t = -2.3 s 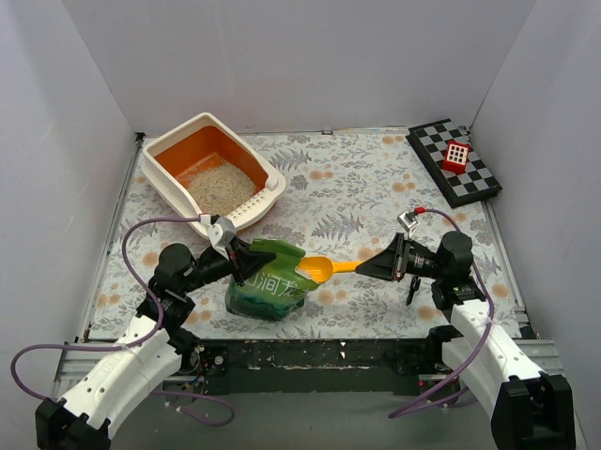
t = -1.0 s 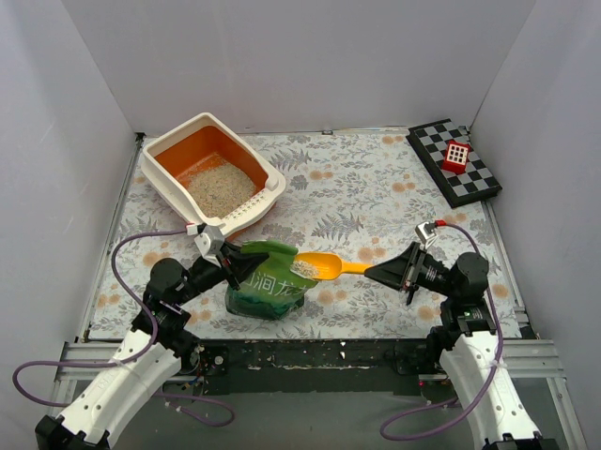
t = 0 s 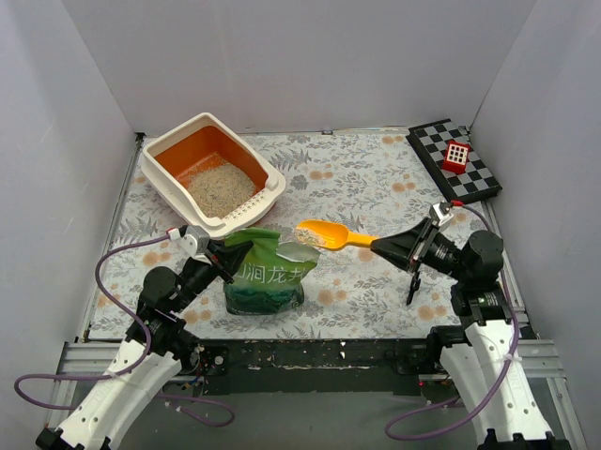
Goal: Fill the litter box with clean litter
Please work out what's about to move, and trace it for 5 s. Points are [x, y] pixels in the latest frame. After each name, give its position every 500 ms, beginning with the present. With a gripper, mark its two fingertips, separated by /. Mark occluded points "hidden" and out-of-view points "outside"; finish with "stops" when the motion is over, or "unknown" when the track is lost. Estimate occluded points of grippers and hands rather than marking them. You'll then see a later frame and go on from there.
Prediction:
yellow plastic scoop: [333, 235] [306, 195] [255, 167] [244, 156] [264, 157] [309, 187] [328, 235] [317, 251] [301, 261] [280, 277] [267, 286]
green litter bag: [266, 273] [266, 273] [265, 272] [265, 271] [265, 271] [266, 274] [267, 276] [267, 278] [266, 279] [262, 284] [255, 285]
robot's left gripper: [250, 239]/[251, 240] [249, 238]/[250, 239] [244, 238]/[245, 239] [243, 237]/[245, 238] [243, 236]/[244, 237] [252, 242]/[253, 243] [256, 247]/[258, 248] [258, 249]/[259, 250] [259, 251]/[260, 252] stops
robot's right gripper: [373, 241]/[372, 245] [351, 194]/[352, 198] [279, 158]/[282, 161] [260, 178]/[265, 176] [275, 161]/[281, 157] [339, 197]/[345, 194] [359, 240]/[364, 236] [343, 244]/[348, 241] [319, 257]/[324, 255] [292, 275]/[296, 274] [281, 282]/[283, 283]

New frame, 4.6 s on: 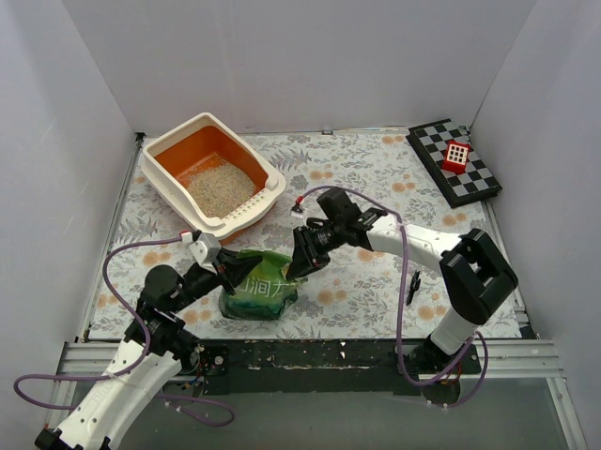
yellow plastic scoop: [274, 282] [265, 287] [273, 283] [282, 279] [301, 270] [314, 267] [323, 265] [325, 263] [327, 258] [326, 242] [307, 210]
robot's left gripper: [260, 254]/[261, 255] [259, 254]/[260, 255] [258, 252]/[259, 253] [259, 252]/[260, 253] [261, 252]/[262, 254] [261, 252]/[262, 254] [261, 251]/[262, 253] [258, 249]/[259, 250] [255, 247]/[256, 248] [249, 244]/[251, 245] [249, 244]/[250, 245]
robot's right gripper: [287, 279]/[291, 279] [280, 282]/[282, 283] [285, 276]/[287, 277] [305, 274]/[306, 275] [331, 268]/[332, 269] [346, 266]/[346, 268] [356, 270]/[356, 271] [360, 273]/[360, 275] [362, 268]/[362, 271] [363, 255]/[362, 259] [350, 219]/[350, 223]

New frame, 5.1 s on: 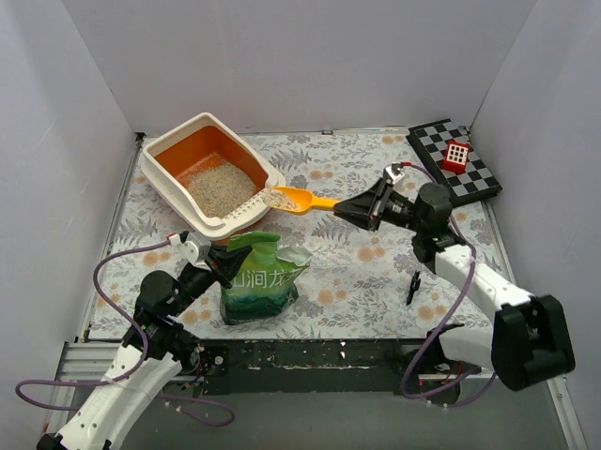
yellow plastic scoop: [300, 201] [251, 156] [247, 181] [265, 165] [319, 166] [334, 252] [324, 257] [310, 260] [295, 269] [276, 285] [260, 291]
green litter bag: [262, 278] [262, 278] [262, 278] [261, 278] [262, 279] [261, 284] [261, 286] [260, 288] [260, 289] [259, 292] [248, 293]
robot's left gripper: [249, 244]/[250, 245] [248, 244]/[250, 245] [249, 244]/[250, 245] [248, 242]/[249, 243] [250, 245]/[252, 246] [258, 253]/[259, 255] [260, 257]/[261, 258] [263, 260]/[264, 261] stops
robot's right gripper: [335, 206]/[335, 210] [280, 156]/[283, 160] [260, 175]/[265, 174] [261, 172]/[266, 167] [334, 176]/[340, 171] [357, 253]/[362, 248] [349, 255]/[354, 250] [331, 256]/[335, 251] [309, 259]/[313, 256] [286, 281]/[290, 280] [273, 289]/[275, 291]

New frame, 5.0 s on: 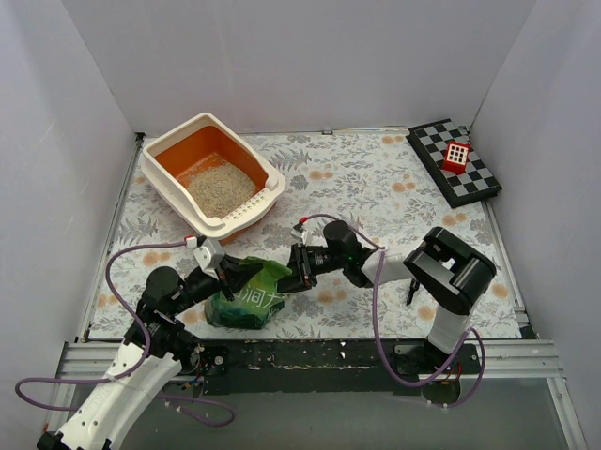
yellow plastic scoop: [259, 292] [260, 290] [269, 284] [291, 277] [308, 275] [318, 274] [320, 268] [320, 244] [301, 197] [257, 166] [252, 176]
robot's left gripper: [262, 263]/[263, 264] [261, 260]/[262, 261] [262, 259]/[263, 260] [262, 258]/[263, 259] [262, 258]/[263, 260] [262, 258]/[263, 259] [259, 256]/[260, 257] [253, 252]/[255, 253] stops
robot's right gripper: [273, 289]/[275, 291] [272, 284]/[273, 286] [294, 277]/[294, 279] [319, 275]/[319, 277] [336, 275]/[336, 277] [349, 277]/[348, 279] [356, 276]/[355, 278] [355, 252]/[355, 255] [336, 198]/[336, 202] [279, 163]/[281, 167] [259, 167]/[265, 166]

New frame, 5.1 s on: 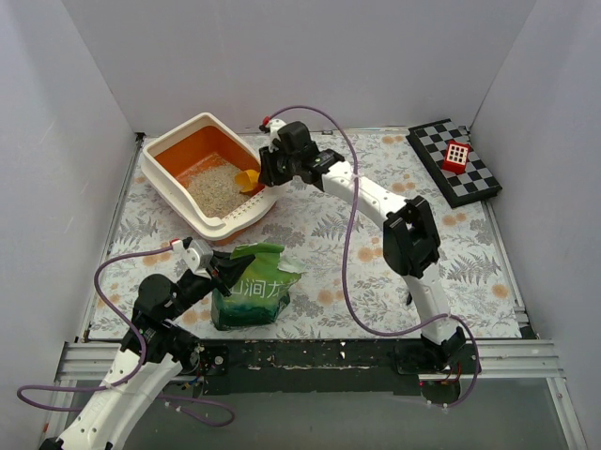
yellow plastic scoop: [251, 179] [266, 156] [294, 194] [325, 249] [321, 262] [305, 273] [287, 283] [268, 291] [253, 297] [253, 298] [265, 294]
green litter bag: [254, 287] [254, 287] [254, 290] [254, 293] [253, 295] [253, 295] [253, 296] [247, 299] [242, 303] stops
robot's left gripper: [253, 252]/[254, 254] [253, 252]/[255, 253] [256, 254]/[257, 256] [265, 264]/[266, 265] stops
robot's right gripper: [262, 179]/[267, 177] [273, 164]/[279, 160] [357, 161]/[363, 159] [354, 243]/[357, 242] [350, 253]/[352, 251] [322, 270]/[324, 268] [301, 274]/[305, 274] [271, 284]/[275, 284] [259, 293]/[261, 295] [258, 292]/[260, 295] [282, 280]/[283, 283]

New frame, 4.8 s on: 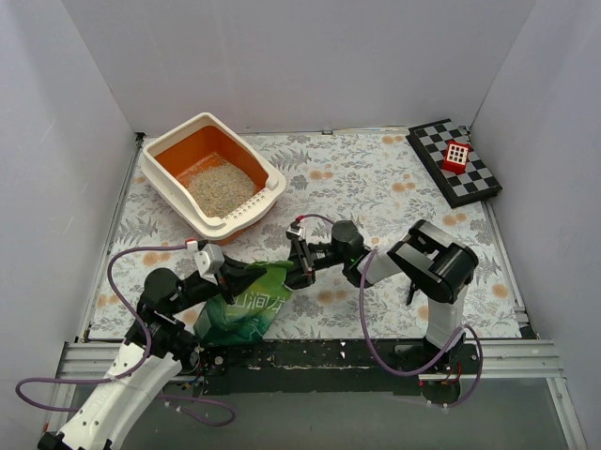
yellow plastic scoop: [259, 296] [278, 290] [300, 280] [315, 278] [321, 277] [322, 267] [316, 229] [295, 167] [262, 176] [232, 182] [256, 141]
green litter bag: [242, 303] [246, 302] [249, 302] [249, 302] [249, 302] [249, 301] [250, 300] [250, 300] [250, 298] [250, 296] [249, 292]
robot's left gripper: [266, 267]/[266, 269] [265, 267]/[266, 269] [265, 268]/[265, 270] [267, 271]/[268, 272] [266, 270]/[266, 272] [263, 269]/[264, 270] [262, 268]/[263, 270] [262, 267]/[263, 269] [265, 266]/[266, 267] [263, 263]/[264, 264] [258, 257]/[259, 258]
robot's right gripper: [272, 285]/[273, 288] [300, 279]/[300, 283] [324, 274]/[324, 278] [344, 272]/[344, 277] [352, 274]/[351, 276] [356, 269]/[356, 270] [355, 231]/[354, 233] [323, 158]/[324, 160] [262, 158]/[265, 159] [243, 185]/[248, 180] [260, 156]/[266, 151]

